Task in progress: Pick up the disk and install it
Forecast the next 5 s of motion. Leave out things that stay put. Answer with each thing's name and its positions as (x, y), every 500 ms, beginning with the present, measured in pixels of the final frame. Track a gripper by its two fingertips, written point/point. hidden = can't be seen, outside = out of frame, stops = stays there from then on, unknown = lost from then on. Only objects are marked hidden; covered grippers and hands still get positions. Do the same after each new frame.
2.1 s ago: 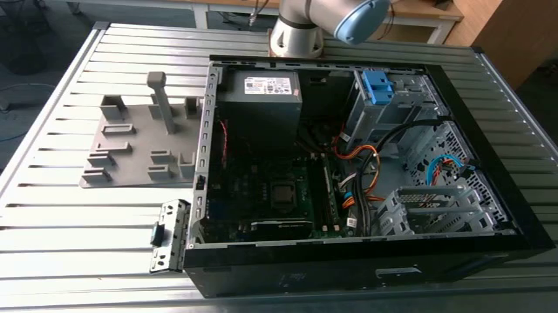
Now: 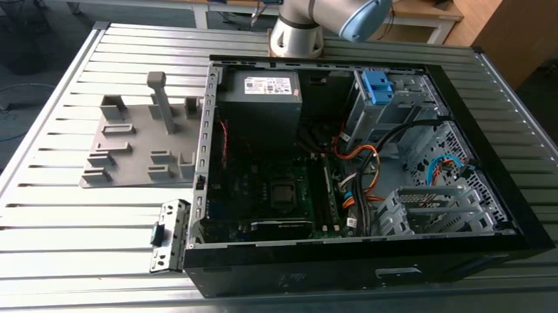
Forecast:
hard disk in blue caddy: (247, 1) (249, 2) (251, 2) (255, 2) (261, 3) (270, 3) (285, 4) (301, 5) (312, 7) (317, 8) (319, 9)

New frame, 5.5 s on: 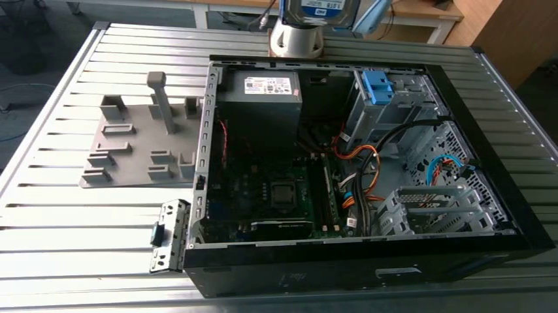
hard disk in blue caddy: (319, 11) (321, 14) (324, 17) (332, 22) (338, 25) (342, 27) (344, 29) (347, 30) (349, 31) (351, 32) (354, 33)
gripper: outside outside outside outside outside outside outside outside/(343, 1) outside/(344, 4) outside/(346, 7) outside/(348, 10)

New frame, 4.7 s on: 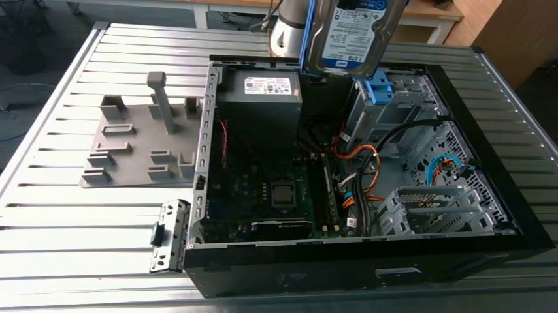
hard disk in blue caddy: (352, 32) (355, 33) (357, 35) (359, 37) (361, 38) (363, 40) (365, 42) (368, 43) (370, 46) (372, 48) (374, 50)
gripper: outside/(347, 8) outside/(348, 11) (348, 2)/(350, 14) (349, 4)/(351, 16) (351, 6)/(353, 19) (353, 8)/(355, 21) (354, 11)/(357, 24) (356, 13)/(359, 26) (358, 16)/(361, 29) (360, 18)/(363, 32) (361, 21)/(364, 35)

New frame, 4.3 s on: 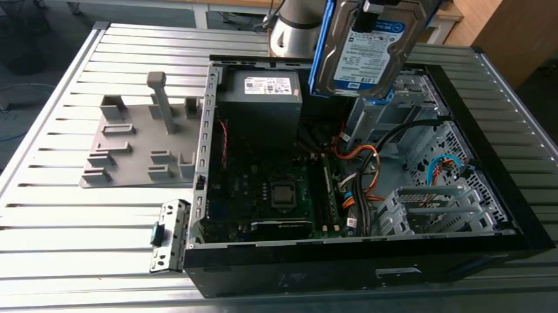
hard disk in blue caddy: (371, 47) (373, 49) (375, 51) (377, 53) (379, 54) (381, 56) (383, 58) (384, 60) (386, 63) (388, 65) (390, 68)
gripper: (359, 17)/(362, 31) (361, 20)/(364, 33) (362, 22)/(365, 36) (364, 25)/(367, 39) (366, 27)/(369, 41) (367, 29)/(371, 44) (369, 32)/(373, 47) (371, 35)/(375, 50) (373, 37)/(376, 52) (375, 40)/(378, 55) (376, 42)/(380, 58)

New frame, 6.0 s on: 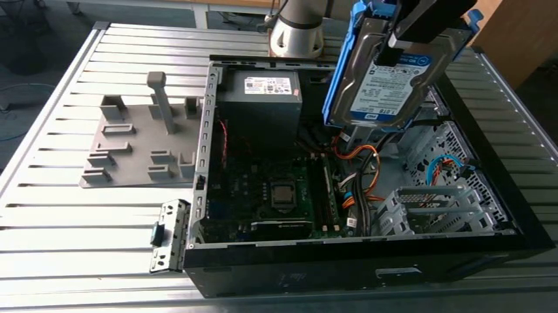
hard disk in blue caddy: (394, 73) (397, 78) (401, 86) (405, 96) (410, 107) (413, 112) (417, 118) (425, 127) (433, 136) (441, 145) (447, 152)
gripper: (380, 47)/(384, 63) (382, 50)/(387, 67) (386, 58)/(391, 75) (391, 69)/(396, 88) (395, 79)/(400, 98) (396, 84)/(402, 103) (402, 89)/(408, 109) (411, 98)/(418, 119) (419, 108)/(427, 129) (428, 116)/(436, 138) (437, 124)/(446, 146)

